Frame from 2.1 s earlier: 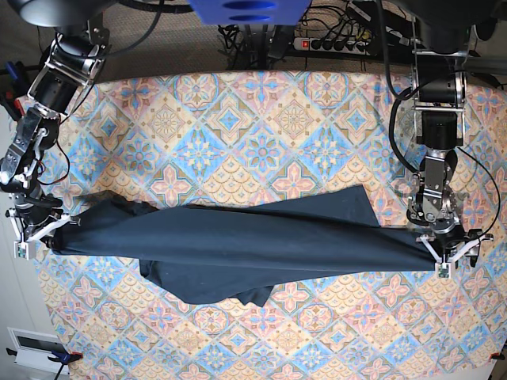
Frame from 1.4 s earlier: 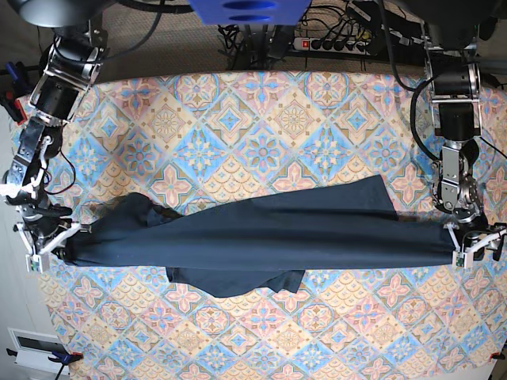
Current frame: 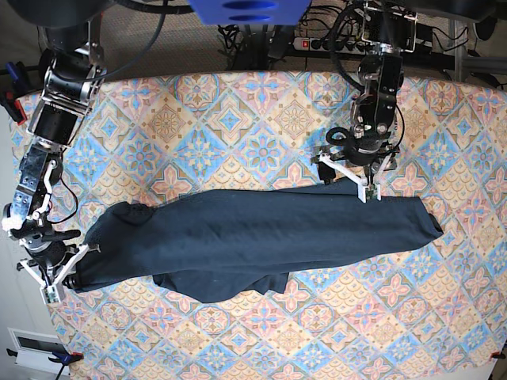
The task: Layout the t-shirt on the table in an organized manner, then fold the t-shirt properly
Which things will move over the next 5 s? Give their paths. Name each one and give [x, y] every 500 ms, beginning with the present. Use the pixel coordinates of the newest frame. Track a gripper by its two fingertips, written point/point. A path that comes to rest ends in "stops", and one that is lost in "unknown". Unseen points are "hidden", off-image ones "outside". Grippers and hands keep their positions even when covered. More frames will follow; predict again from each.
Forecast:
dark blue t-shirt: [249, 238] [248, 240] [248, 240] [248, 240] [248, 241] [255, 233] [261, 226] [271, 230] [273, 226] [272, 225] [271, 223]
robot's left gripper: [364, 173]/[329, 178] [360, 182]/[327, 189] [323, 193]/[323, 193] [363, 182]/[360, 182] [357, 180]/[328, 187] [331, 191]/[328, 192] [343, 161]/[342, 161] [396, 153]/[395, 153] [410, 155]/[402, 157] [440, 151]/[422, 159] [456, 169]/[428, 186]
robot's right gripper: [78, 275]/[77, 275] [76, 282]/[75, 282] [76, 281]/[74, 281] [76, 281]/[75, 281] [75, 285]/[74, 286] [75, 285]/[74, 285] [75, 285]/[74, 285] [78, 272]/[77, 272] [87, 250]/[86, 250] [79, 265]/[68, 269] [80, 222]/[69, 227]

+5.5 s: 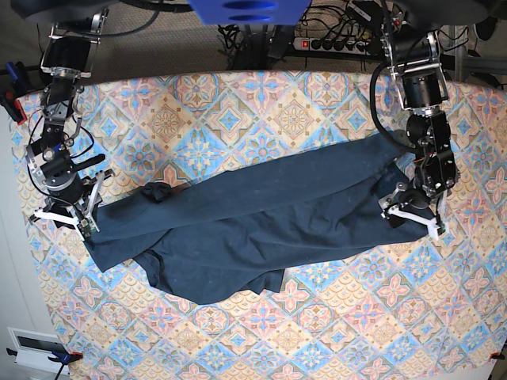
dark blue t-shirt: [269, 222] [282, 232] [294, 242] [301, 244] [306, 245] [308, 246] [307, 246] [310, 240] [316, 229] stops
robot's left gripper: [420, 198]/[393, 214] [402, 229]/[401, 229] [423, 308]/[419, 309] [471, 263]/[442, 274] [468, 158]/[443, 173] [453, 169]/[431, 188] [435, 192]/[412, 210] [396, 205]/[394, 205] [449, 180]/[448, 180] stops
robot's right gripper: [87, 213]/[75, 219] [86, 212]/[75, 218] [87, 212]/[75, 218] [91, 197]/[80, 204] [109, 194]/[98, 202] [111, 193]/[100, 201] [111, 193]/[100, 201] [113, 193]/[102, 201] [144, 190]/[124, 202] [157, 196]/[139, 202] [182, 182]/[165, 188]

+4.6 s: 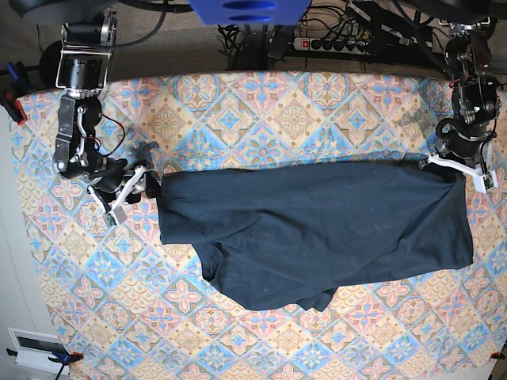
dark blue t-shirt: [317, 226] [318, 226] [318, 226] [317, 224] [317, 224] [317, 224] [317, 224] [317, 223] [317, 223] [312, 225] [290, 238]
robot's left gripper: [447, 178]/[446, 178] [448, 178]/[446, 178] [453, 181]/[452, 182] [455, 187]/[454, 188] [455, 186]/[453, 186] [455, 186]/[453, 186] [450, 185]/[448, 186] [450, 185]/[448, 186] [450, 185]/[448, 185] [453, 192]/[451, 193] [454, 238]/[452, 238]
robot's right gripper: [158, 186]/[141, 191] [188, 182]/[176, 186] [147, 214]/[147, 215] [137, 201]/[133, 202] [170, 178]/[157, 183] [178, 178]/[162, 183] [178, 173]/[163, 176] [167, 183]/[151, 185] [187, 179]/[180, 181] [159, 196]/[158, 196] [136, 239]/[135, 240]

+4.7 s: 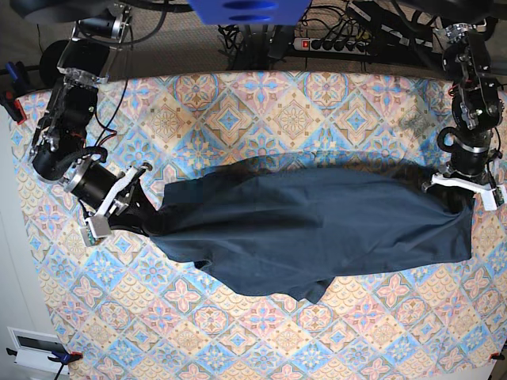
dark blue t-shirt: [309, 226] [277, 246] [266, 301] [257, 343] [257, 338] [257, 333] [256, 329] [252, 332] [241, 344] [227, 330] [218, 274]
robot's left gripper: [453, 209]/[452, 210] [460, 270]/[459, 271] [436, 353]/[435, 354] outside outside [400, 374]/[399, 374] outside outside outside outside [406, 243]/[399, 244]
robot's right gripper: [165, 221]/[164, 222] [111, 265]/[110, 265] [61, 361]/[60, 361] outside outside outside outside outside outside outside [60, 294]/[59, 294]

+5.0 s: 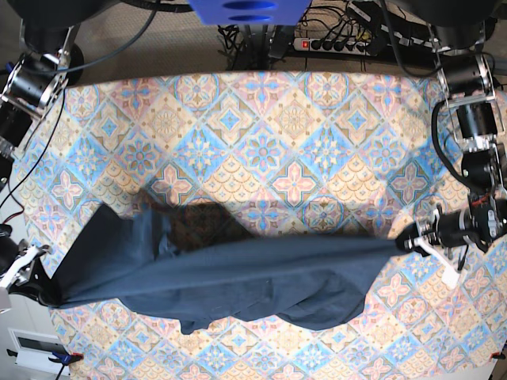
dark blue t-shirt: [218, 274] [226, 250] [221, 250] [221, 250] [222, 248] [227, 237] [225, 237] [223, 237] [225, 242] [226, 249] [225, 271]
robot's left gripper: [406, 243]/[399, 244] [406, 185]/[382, 191] [334, 165]/[311, 162] [320, 163]/[301, 162] [321, 166]/[320, 166] [349, 140]/[341, 140] [366, 155]/[349, 154] [320, 159]/[318, 159] [396, 196]/[395, 196] [404, 199]/[403, 199] [435, 283]/[434, 283]
robot's right gripper: [60, 294]/[59, 294] [60, 280]/[59, 280] [50, 269]/[49, 269] [50, 270]/[49, 270] [50, 270]/[49, 270] [50, 270]/[49, 270] [50, 270]/[49, 271] [46, 270]/[45, 270] [43, 267]/[42, 267] [42, 270]/[42, 270] [9, 303]/[9, 303]

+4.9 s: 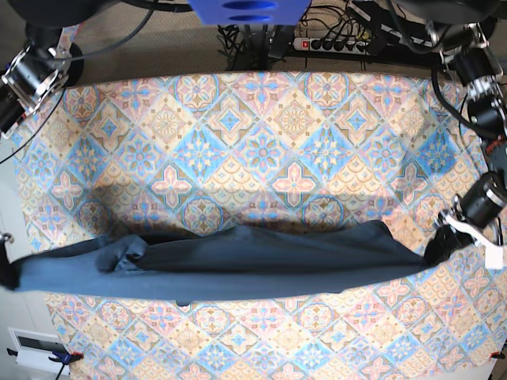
dark blue t-shirt: [226, 264] [221, 299] [216, 334] [214, 348] [218, 344] [221, 343] [210, 344] [195, 303] [190, 262] [189, 251] [188, 251]
robot's left gripper: [427, 256]/[426, 256] outside outside outside outside outside outside [474, 287]/[473, 287] [440, 197]/[440, 197] [317, 162]/[309, 162] [289, 170]/[266, 175]
robot's right gripper: [20, 277]/[19, 277] outside outside outside outside outside outside [28, 301]/[28, 302] [42, 229]/[41, 230] [43, 225]/[42, 225] [37, 226]/[36, 227]

